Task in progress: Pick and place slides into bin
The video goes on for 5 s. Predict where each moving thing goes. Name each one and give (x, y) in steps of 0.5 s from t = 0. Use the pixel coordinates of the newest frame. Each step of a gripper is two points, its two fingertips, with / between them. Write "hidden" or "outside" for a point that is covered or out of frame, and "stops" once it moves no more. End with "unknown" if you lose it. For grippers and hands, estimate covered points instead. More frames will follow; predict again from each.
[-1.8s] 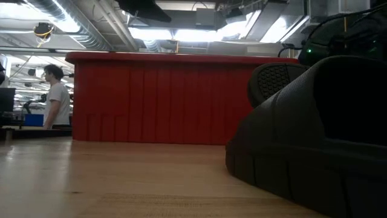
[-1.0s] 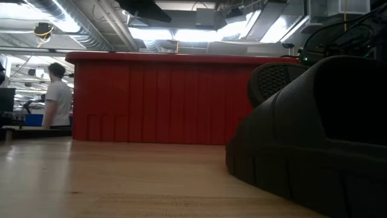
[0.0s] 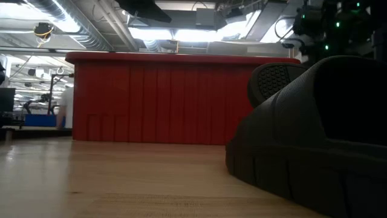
pink slide sandal: (311, 76) (303, 61) (295, 45) (280, 32) (254, 23) (238, 14) (230, 11) (222, 13) (216, 14) (211, 14) (204, 8)
robot's left gripper: (169, 19)/(169, 19) (168, 22)/(168, 22) (168, 22)/(168, 22) (170, 13)/(170, 13) (172, 1)/(172, 1) outside outside outside outside outside outside
robot's right gripper: (320, 85)/(320, 85) (312, 53)/(312, 53) (297, 38)/(297, 38) (274, 27)/(275, 27) (250, 15)/(251, 15) (234, 5)/(234, 5) (226, 2)/(226, 2) (225, 1)/(226, 1) (226, 2)/(226, 2) (224, 2)/(224, 2) outside

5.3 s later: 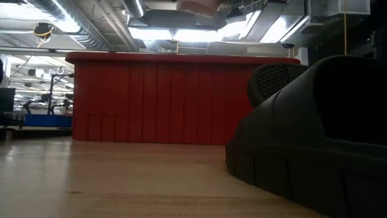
pink slide sandal: (198, 2) (192, 23) (185, 43) hidden hidden hidden hidden hidden hidden hidden hidden
robot's left gripper: outside (187, 8)/(187, 8) (177, 36)/(177, 37) (172, 52)/(172, 52) (162, 78)/(162, 78) (159, 87)/(159, 88) (161, 94)/(161, 94) (161, 104)/(161, 104) (161, 106)/(161, 107) (159, 111)/(159, 111) (158, 113)/(158, 113)
robot's right gripper: outside outside (232, 21)/(232, 21) (228, 9)/(228, 9) (230, 14)/(230, 14) stops

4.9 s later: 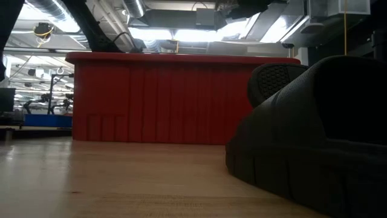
robot's left gripper: (158, 112)/(158, 113) (158, 112)/(158, 114) (155, 111)/(156, 113) (155, 107)/(156, 108) (157, 94)/(158, 95) (160, 48)/(160, 48) (160, 21)/(160, 21) (164, 9)/(164, 9) (158, 18)/(158, 18) (149, 3)/(149, 3) outside
robot's right gripper: (231, 16)/(231, 16) (231, 17)/(231, 17) (231, 17)/(231, 16) (231, 16)/(231, 16) (231, 16)/(231, 16) (232, 12)/(232, 12) (239, 2)/(239, 2) (246, 4)/(246, 4) (241, 2)/(241, 2) outside outside

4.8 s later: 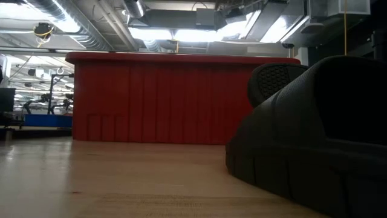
black slide sandal: (330, 140) (330, 140) (330, 140) (330, 140) (330, 140) (330, 140) (330, 140) (329, 139) (329, 134) (313, 91) (270, 33)
black slide sandal: (327, 110) (327, 110) (327, 110) (327, 110) (327, 110) (327, 110) (327, 110) (326, 110) (326, 111) (328, 118) (329, 121)
robot's left gripper: outside outside (157, 1)/(157, 1) outside outside outside outside outside outside outside outside
robot's right gripper: outside outside outside outside outside outside/(376, 47) outside/(371, 66) (375, 87)/(349, 84) (359, 85)/(356, 84) (335, 59)/(333, 59) outside

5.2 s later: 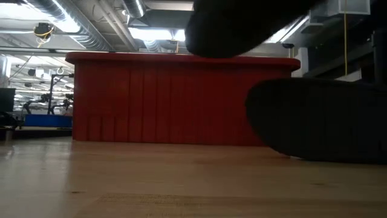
black slide sandal: (248, 12) (214, 5) (197, 4) (206, 12) (213, 19) hidden hidden hidden hidden hidden hidden
robot's right gripper: outside outside outside outside (216, 22)/(216, 22) (210, 63)/(211, 63) (208, 83)/(208, 83) (206, 88)/(206, 88) (204, 77)/(205, 77) (207, 91)/(208, 90) (206, 101)/(207, 100)

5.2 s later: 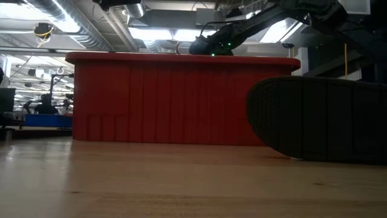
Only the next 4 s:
robot's right gripper: (205, 101)/(205, 101) (204, 108)/(204, 108) (203, 108)/(203, 107) (200, 109)/(202, 108) (201, 111)/(204, 110) (200, 110)/(204, 110) (198, 87)/(202, 87) (212, 45)/(212, 46) (214, 10)/(214, 10)

